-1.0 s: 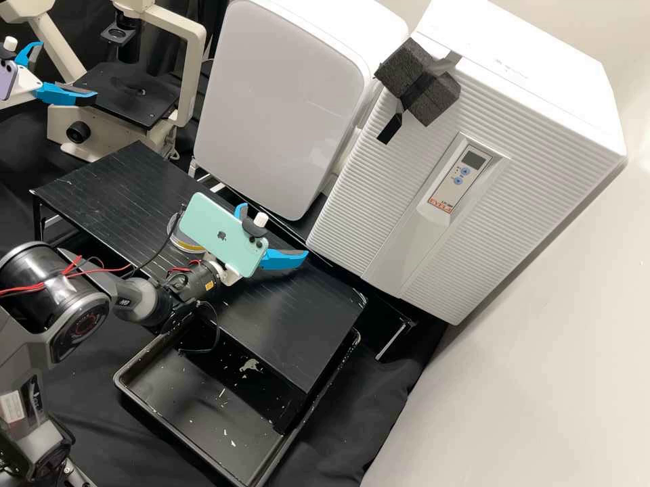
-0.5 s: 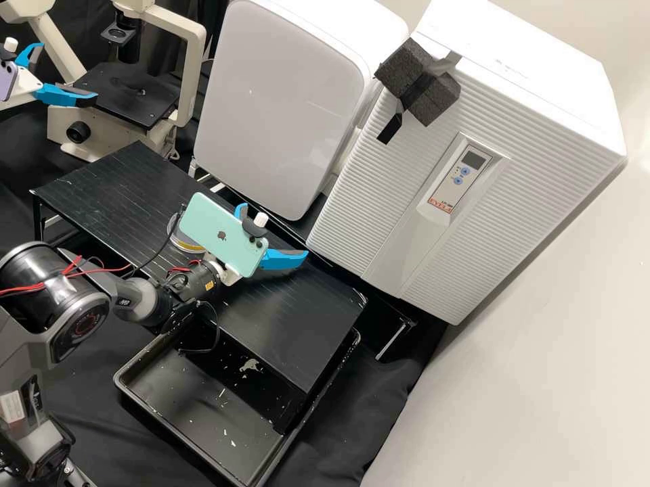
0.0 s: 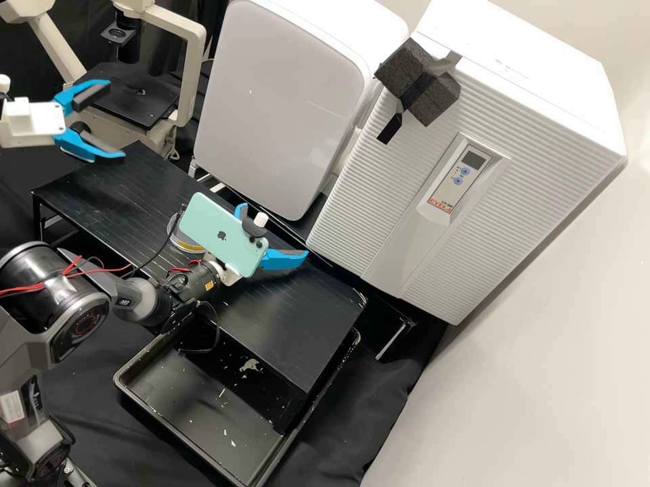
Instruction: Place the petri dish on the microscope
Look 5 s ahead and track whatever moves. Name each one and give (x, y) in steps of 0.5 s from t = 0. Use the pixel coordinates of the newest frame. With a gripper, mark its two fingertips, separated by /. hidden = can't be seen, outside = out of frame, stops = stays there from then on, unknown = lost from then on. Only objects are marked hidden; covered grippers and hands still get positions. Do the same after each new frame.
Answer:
clear petri dish with yellow tape: (189, 233) (189, 233) (189, 233) (189, 233) (189, 233) (191, 234) (191, 235) (190, 236) (189, 236) (182, 221) (155, 173)
left gripper: (110, 83)/(125, 155) (166, 164)/(156, 236) (183, 185)/(175, 252) (199, 199)/(191, 262) (207, 202)/(200, 265) (210, 204)/(203, 267) (208, 207)/(200, 267) (204, 214)/(197, 265) (203, 215)/(196, 265) (196, 199)/(190, 247) (159, 150)/(166, 192)

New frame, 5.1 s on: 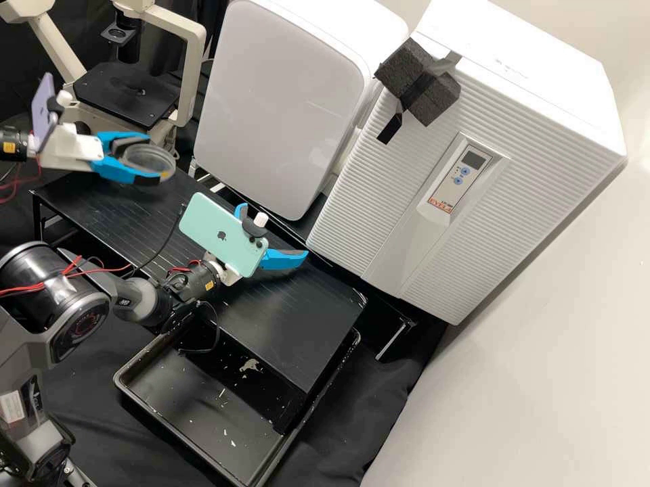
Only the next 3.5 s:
clear petri dish with yellow tape: (148, 162) (118, 94) (124, 90) (127, 86) stops
left gripper: (150, 138)/(160, 179) (110, 70)/(136, 105) (115, 66)/(144, 101) (118, 64)/(147, 99) (113, 61)/(147, 98) (108, 59)/(147, 97) (98, 61)/(142, 102) (71, 64)/(120, 108)

